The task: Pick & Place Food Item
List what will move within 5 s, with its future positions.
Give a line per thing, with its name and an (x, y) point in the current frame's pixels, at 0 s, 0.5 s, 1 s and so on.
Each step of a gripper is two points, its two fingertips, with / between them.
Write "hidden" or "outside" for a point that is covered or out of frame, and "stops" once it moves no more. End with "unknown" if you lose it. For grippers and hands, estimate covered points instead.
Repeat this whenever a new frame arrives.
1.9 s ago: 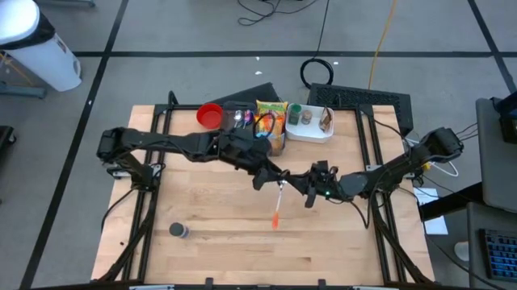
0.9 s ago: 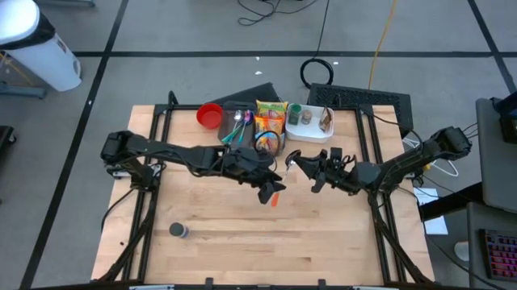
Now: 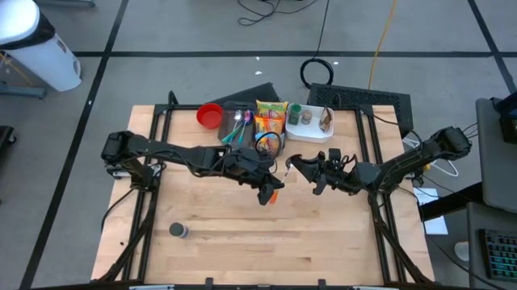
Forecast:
orange-handled spoon: (281, 181) (274, 164) (242, 119) (232, 118) (232, 120) (233, 122) (234, 125) (235, 128) stops
robot's left gripper: (285, 185)/(285, 185) (280, 171)/(280, 171) (241, 117)/(241, 118) (232, 124)/(232, 124) (234, 126)/(235, 126) (234, 122)/(234, 122) (235, 129)/(235, 130) (233, 134)/(233, 134) (234, 129)/(235, 130) (235, 124)/(238, 126) (234, 118)/(237, 121)
robot's right gripper: (293, 161)/(293, 160) (297, 148)/(298, 142) (307, 129)/(311, 123) (305, 125)/(310, 121) stops

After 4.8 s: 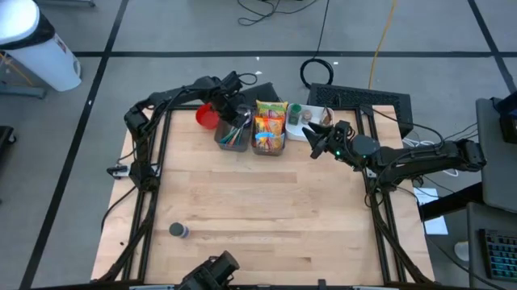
robot's left gripper: (234, 124)/(238, 127) (230, 105)/(233, 108) (194, 139)/(195, 143) (169, 167)/(169, 170) (172, 181)/(175, 185) (177, 219)/(180, 224) (164, 222)/(168, 226) (152, 207)/(160, 211) (160, 212)/(175, 223) (160, 233)/(171, 244) (161, 232)/(173, 244)
robot's right gripper: (303, 127)/(309, 123) (303, 128)/(308, 124) (303, 128)/(308, 124) (299, 136)/(303, 133) (295, 156)/(297, 151) (298, 181)/(299, 175) (294, 189)/(297, 182) (289, 188)/(292, 182) stops

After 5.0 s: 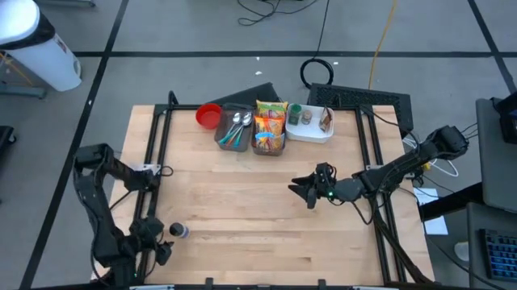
spice bottle with black cap: (179, 230) (180, 230) (181, 230) (183, 230) (186, 229) (188, 228) (191, 222) (200, 201) (219, 178) (233, 166) (241, 161)
robot's left gripper: (161, 232)/(173, 244) (170, 228)/(182, 240) (176, 224)/(189, 235) (178, 226)/(192, 237) (184, 226)/(193, 233) (186, 225)/(194, 231) (188, 223)/(196, 230) (199, 203)/(205, 212) (223, 182)/(226, 192) (235, 164)/(237, 174) (246, 161)/(247, 170)
robot's right gripper: (288, 186)/(292, 181) (287, 177)/(291, 173) (286, 177)/(289, 172) (285, 178)/(289, 174) (285, 178)/(289, 174) (285, 178)/(289, 174) (285, 178)/(289, 174) (284, 173)/(286, 166) (271, 169)/(272, 160) (251, 156)/(251, 146) (241, 157)/(242, 146)

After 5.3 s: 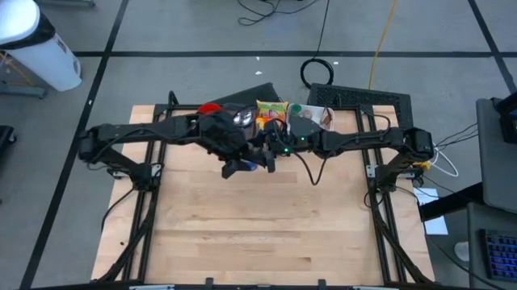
spice bottle with black cap: (246, 160) (246, 160) (246, 159) (247, 158) (249, 156) (252, 154) (272, 138) (296, 119) (309, 125) stops
robot's left gripper: (250, 160)/(251, 170) (250, 160)/(251, 169) (248, 159)/(250, 168) (248, 160)/(249, 169) (248, 159)/(249, 169) (248, 154)/(249, 167) (240, 147)/(241, 159) (221, 129)/(225, 142) (223, 125)/(227, 138) (225, 125)/(230, 137) (231, 126)/(236, 137)
robot's right gripper: (241, 155)/(242, 144) (241, 155)/(242, 144) (242, 155)/(242, 146) (242, 154)/(242, 146) (242, 154)/(242, 147) (244, 152)/(245, 145) (259, 138)/(261, 130) (289, 115)/(295, 108) (301, 119)/(309, 114) (312, 116)/(320, 112) (307, 116)/(315, 112)

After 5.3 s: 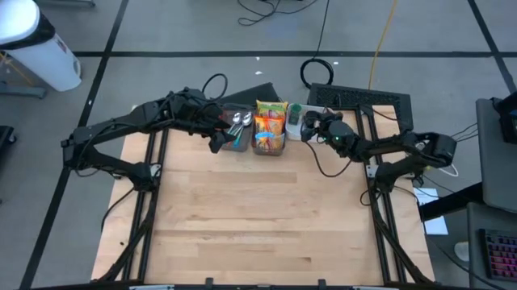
robot's left gripper: (232, 126)/(237, 137) (232, 127)/(238, 138) (232, 127)/(237, 137) (232, 127)/(237, 137) (232, 127)/(237, 137) (232, 127)/(237, 137) (232, 121)/(237, 132) (219, 105)/(221, 115) (186, 113)/(186, 117) (185, 124)/(185, 128) (178, 133)/(177, 137)
robot's right gripper: (304, 115)/(312, 112) (302, 117)/(310, 114) (303, 118)/(312, 114) (303, 118)/(312, 114) (302, 118)/(313, 114) (302, 117)/(312, 111) (313, 111)/(324, 103) (320, 105)/(327, 98) (350, 109)/(350, 109) (354, 125)/(354, 124) (339, 140)/(339, 140)

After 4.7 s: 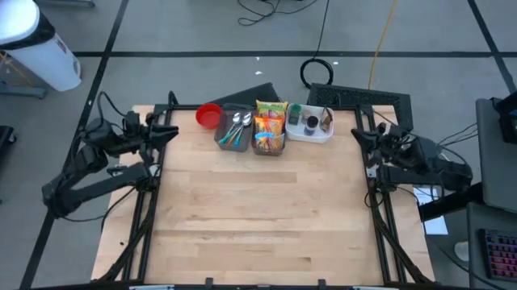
robot's left gripper: (181, 127)/(181, 131) (175, 137)/(174, 140) (177, 144)/(175, 148) (179, 152)/(177, 156) (188, 141)/(188, 145) (194, 136)/(194, 138) (195, 135)/(195, 137) (200, 142)/(200, 144) stops
robot's right gripper: (351, 130)/(351, 130) (334, 144)/(334, 144) (331, 147)/(331, 147) (322, 162)/(322, 162) stops

